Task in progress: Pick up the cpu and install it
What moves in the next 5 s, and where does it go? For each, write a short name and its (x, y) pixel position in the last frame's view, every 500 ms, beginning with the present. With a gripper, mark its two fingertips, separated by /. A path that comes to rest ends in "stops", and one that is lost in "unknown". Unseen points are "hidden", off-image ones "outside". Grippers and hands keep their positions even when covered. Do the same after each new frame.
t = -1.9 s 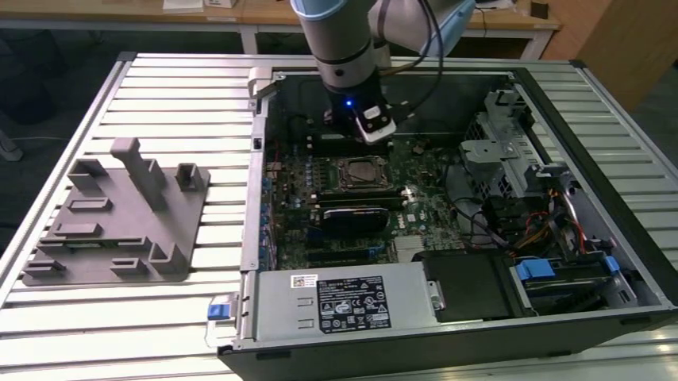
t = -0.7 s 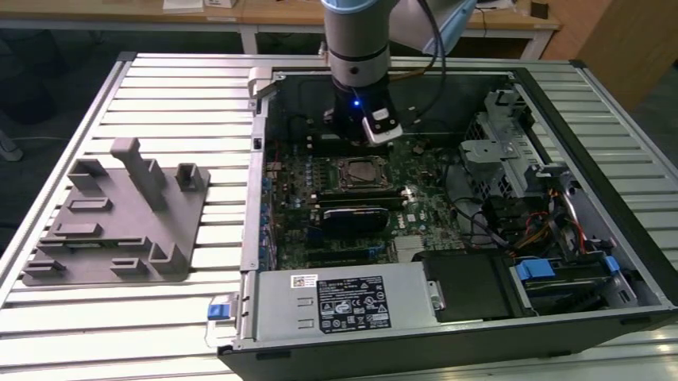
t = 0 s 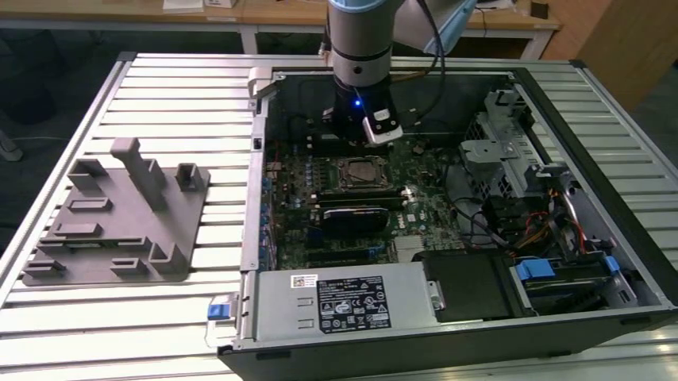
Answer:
gripper: (361, 153)/(360, 153) (361, 151)/(361, 151) (361, 151)/(361, 151) (362, 152)/(361, 152) (362, 155)/(362, 155) (363, 159)/(363, 159) (364, 162)/(363, 162) stops

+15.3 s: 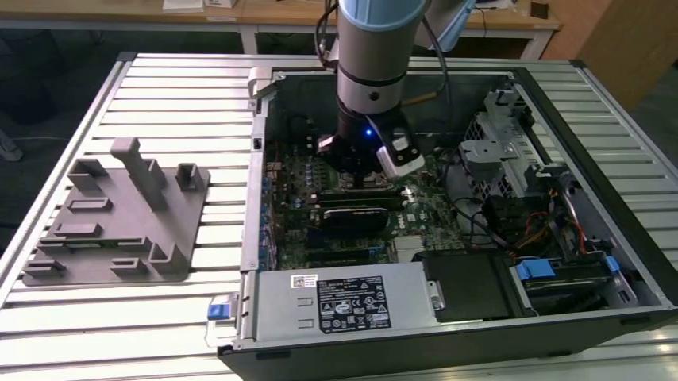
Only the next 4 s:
gripper: (357, 183)/(356, 183) (355, 184)/(354, 184) (353, 185)/(353, 185) (352, 187)/(351, 187) (350, 188)/(350, 188) (348, 189)/(347, 189) (346, 190)/(345, 190) (343, 190)/(343, 190) (340, 189)/(339, 189)

